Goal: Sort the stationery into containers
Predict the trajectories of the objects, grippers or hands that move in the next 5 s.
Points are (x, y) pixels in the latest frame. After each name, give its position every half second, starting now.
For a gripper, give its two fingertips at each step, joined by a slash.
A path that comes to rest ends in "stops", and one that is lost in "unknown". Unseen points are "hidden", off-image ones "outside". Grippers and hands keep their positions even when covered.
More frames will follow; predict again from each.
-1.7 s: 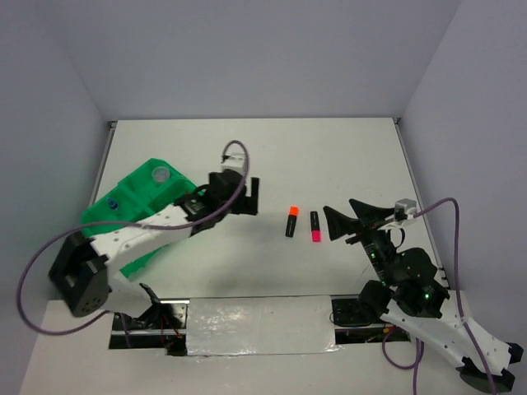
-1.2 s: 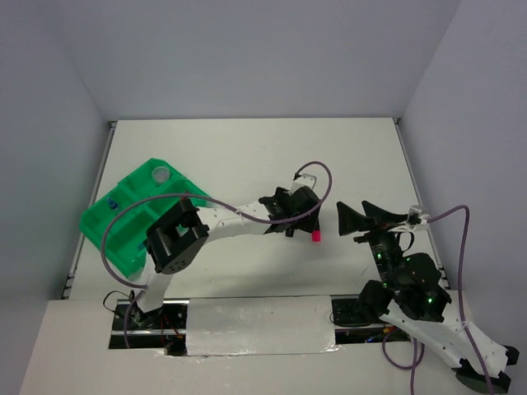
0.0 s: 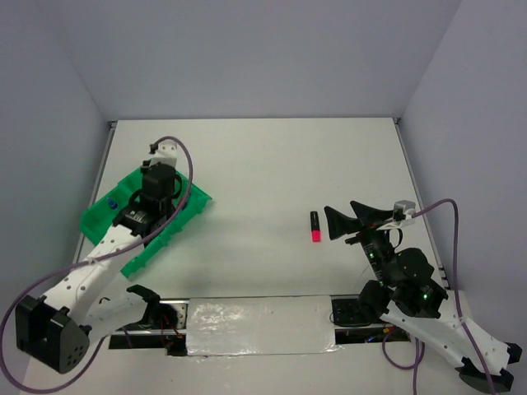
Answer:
robot's left gripper: (152, 177)/(162, 177) (128, 207)/(139, 207) (124, 211)/(139, 211) (114, 205)/(148, 202) (225, 184)/(254, 189) (293, 217)/(320, 220) (300, 224)/(325, 227) (304, 228)/(304, 228) (267, 189)/(284, 194) (303, 203)/(325, 212) (301, 219)/(327, 209)
robot's right gripper: (325, 205)/(350, 200) (323, 206)/(348, 200) (325, 206)/(349, 200) (325, 206)/(349, 200) (336, 198)/(362, 202) (357, 197)/(382, 209) (350, 197)/(376, 206) (349, 198)/(374, 205) (347, 198)/(371, 204) (347, 198)/(372, 204) (356, 198)/(379, 209)

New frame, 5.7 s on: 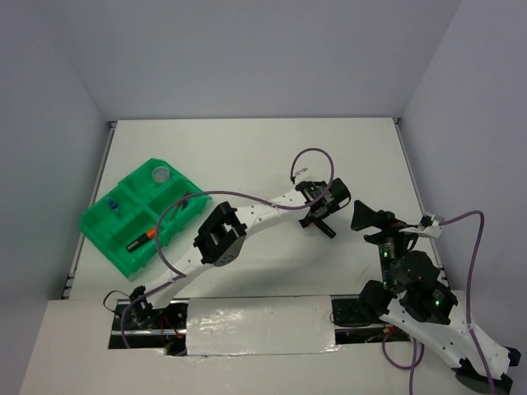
pink-capped black highlighter: (321, 225) (321, 225) (320, 225) (315, 230) (315, 230) (315, 232) (298, 222) (278, 207) hidden hidden hidden
robot's left gripper: (307, 220)/(328, 208) (300, 217)/(317, 214) (298, 217)/(320, 215) (279, 213)/(303, 224) (307, 207)/(324, 228) (305, 221)/(316, 237) (308, 231)/(313, 238) (238, 165)/(247, 168) (130, 208)/(141, 209) (127, 213)/(138, 214) (118, 209)/(138, 209)
robot's right gripper: (356, 199)/(379, 208) (356, 199)/(378, 207) (353, 199)/(375, 206) (350, 200)/(373, 205) (342, 200)/(367, 204) stops

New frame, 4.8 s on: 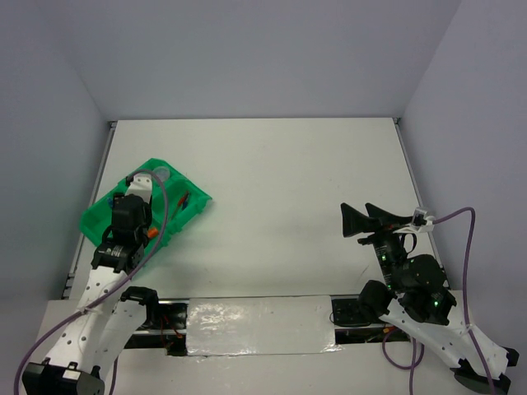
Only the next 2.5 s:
robot's left gripper: (119, 209)/(137, 210) (109, 208)/(143, 206) (73, 184)/(113, 171) (70, 233)/(107, 217) (71, 253)/(105, 237) (76, 255)/(109, 239)
robot's right gripper: (342, 201)/(365, 202) (342, 201)/(365, 201) (320, 200)/(349, 198) (335, 192)/(367, 189) (376, 208)/(408, 206) (389, 218)/(419, 217)

